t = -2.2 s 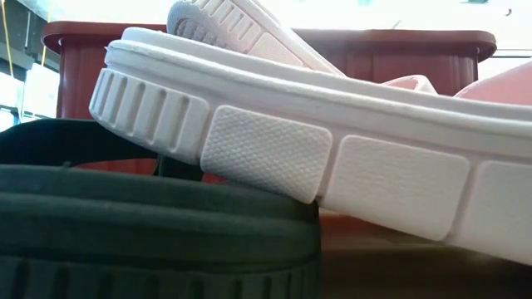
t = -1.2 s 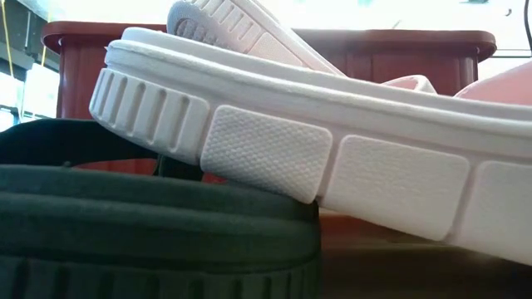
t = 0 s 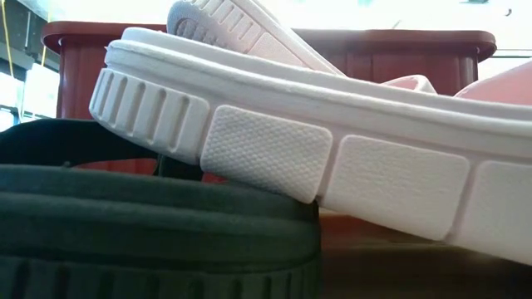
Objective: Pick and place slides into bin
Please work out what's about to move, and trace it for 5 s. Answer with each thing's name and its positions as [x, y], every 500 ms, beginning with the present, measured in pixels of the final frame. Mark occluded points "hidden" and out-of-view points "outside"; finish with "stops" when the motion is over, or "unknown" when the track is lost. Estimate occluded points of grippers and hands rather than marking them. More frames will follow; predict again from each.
black slide: hidden hidden hidden hidden hidden hidden [266, 1] [266, 1] [266, 1] [300, 1] [314, 4]

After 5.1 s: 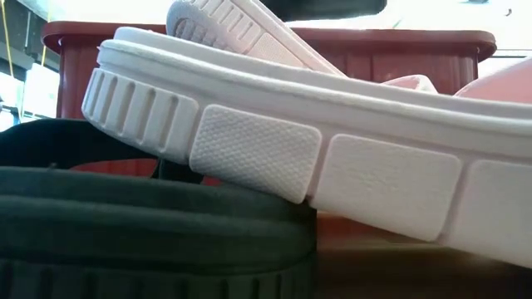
pink slide: [349, 145] [349, 145] [349, 145] [349, 144] [335, 143] [316, 143] stops
black slide: [140, 223] [140, 223] [140, 223] [139, 222] [128, 229] [112, 241] stops

